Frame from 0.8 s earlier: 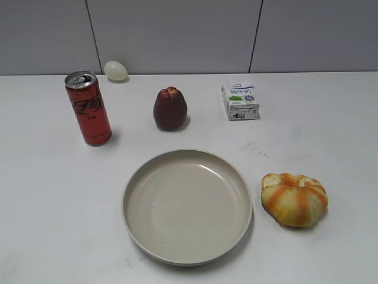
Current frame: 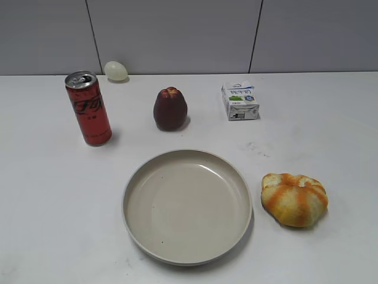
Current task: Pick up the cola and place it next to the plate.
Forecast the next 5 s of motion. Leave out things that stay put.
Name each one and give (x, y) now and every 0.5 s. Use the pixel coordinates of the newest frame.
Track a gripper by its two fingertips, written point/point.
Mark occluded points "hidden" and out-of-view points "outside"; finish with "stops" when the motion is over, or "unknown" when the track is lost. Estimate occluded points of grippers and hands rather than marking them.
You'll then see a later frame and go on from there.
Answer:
red cola can: (89, 108) (89, 108) (89, 108) (89, 108) (89, 108) (87, 109) (117, 86) (162, 97) (178, 116) stops
robot's left gripper: outside outside outside (50, 35)/(88, 42) (74, 61)/(107, 68) (82, 77)/(107, 83) (103, 45)/(128, 53) (173, 63)/(197, 74) (181, 84)/(205, 96) (158, 40)/(190, 52) (36, 37)/(68, 44)

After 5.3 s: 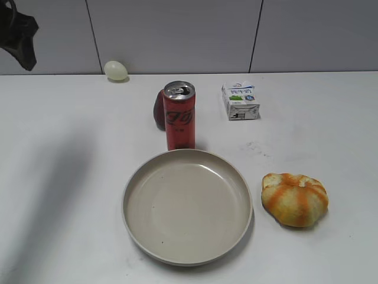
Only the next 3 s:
robot's left gripper: (7, 51)/(40, 57) outside outside outside outside stops

